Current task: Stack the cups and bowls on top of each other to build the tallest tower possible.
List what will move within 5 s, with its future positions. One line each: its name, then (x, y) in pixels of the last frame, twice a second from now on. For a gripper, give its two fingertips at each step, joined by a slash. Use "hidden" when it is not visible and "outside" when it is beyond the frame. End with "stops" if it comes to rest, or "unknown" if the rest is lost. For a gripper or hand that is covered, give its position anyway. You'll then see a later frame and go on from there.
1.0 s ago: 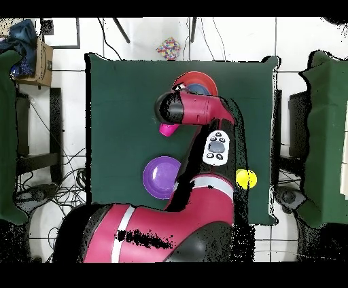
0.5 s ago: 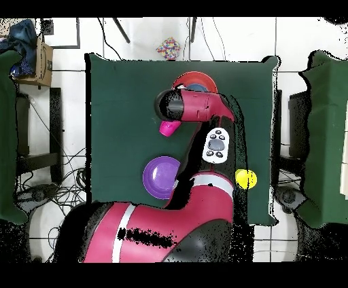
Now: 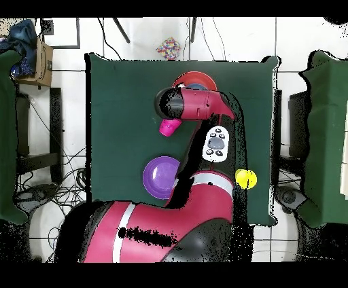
gripper: (191, 95)/(191, 95) (191, 96)/(191, 96) (191, 96)/(191, 96) (191, 96)/(191, 96) (191, 96)/(191, 96) (191, 96)/(191, 96) (191, 96)/(191, 96) (190, 94)/(192, 99) (188, 92)/(193, 101) (188, 93)/(193, 102) (187, 97)/(193, 107)

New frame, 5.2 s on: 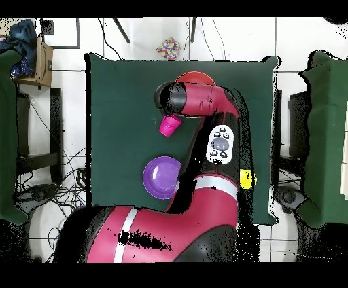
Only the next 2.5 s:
gripper: (188, 97)/(193, 107) (189, 95)/(194, 105) (188, 93)/(194, 103) (178, 89)/(184, 100) (157, 89)/(163, 100) (141, 94)/(147, 105)

